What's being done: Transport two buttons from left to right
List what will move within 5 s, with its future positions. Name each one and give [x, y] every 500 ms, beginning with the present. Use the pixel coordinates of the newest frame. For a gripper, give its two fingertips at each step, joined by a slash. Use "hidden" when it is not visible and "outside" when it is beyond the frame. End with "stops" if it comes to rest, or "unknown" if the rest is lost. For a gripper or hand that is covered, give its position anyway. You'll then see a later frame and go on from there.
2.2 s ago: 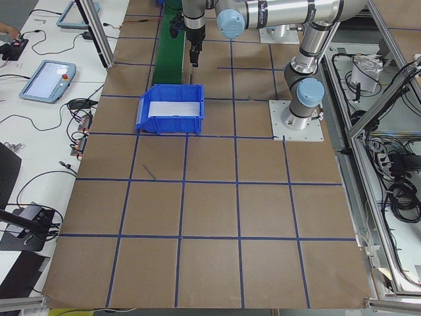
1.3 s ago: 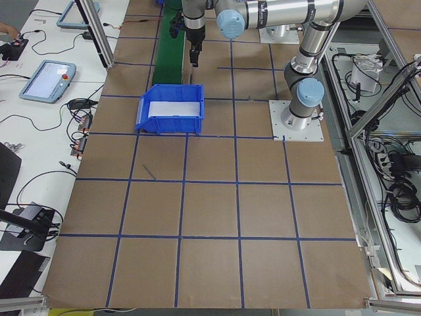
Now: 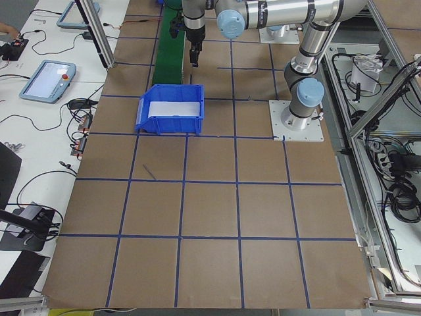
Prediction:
robot's left gripper: [196, 67]/[199, 52] [196, 67]/[199, 52] [195, 67]/[199, 52] [195, 67]/[199, 52] [195, 67]/[199, 52] [195, 67]/[199, 52] [196, 65]/[198, 50] [201, 58]/[200, 44] stops

